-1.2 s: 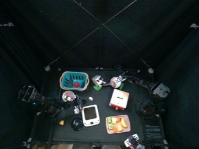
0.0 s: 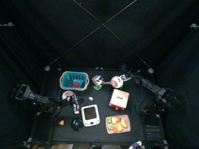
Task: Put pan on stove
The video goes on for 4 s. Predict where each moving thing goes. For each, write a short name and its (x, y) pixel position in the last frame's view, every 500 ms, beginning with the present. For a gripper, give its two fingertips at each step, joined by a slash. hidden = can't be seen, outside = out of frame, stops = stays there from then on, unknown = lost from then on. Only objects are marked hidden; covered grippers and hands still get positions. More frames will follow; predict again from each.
white pan with grey handle: (115, 82) (111, 89) (103, 100) (96, 110) (91, 116) (89, 116) (89, 116) stops
brown egg: (114, 83) (114, 90) (108, 99) (101, 109) (95, 113) (93, 113) (92, 114) (90, 115) (88, 115)
robot's left gripper: (86, 99)/(86, 102) (84, 96)/(85, 99) (79, 91)/(80, 94) stops
robot's right gripper: (120, 80)/(121, 80) (114, 87)/(115, 87) (107, 98)/(108, 97) (99, 106)/(99, 106) (93, 110)/(93, 110) (91, 109)/(92, 109) (91, 109)/(91, 108) (91, 108)/(92, 106) (90, 109)/(93, 105)

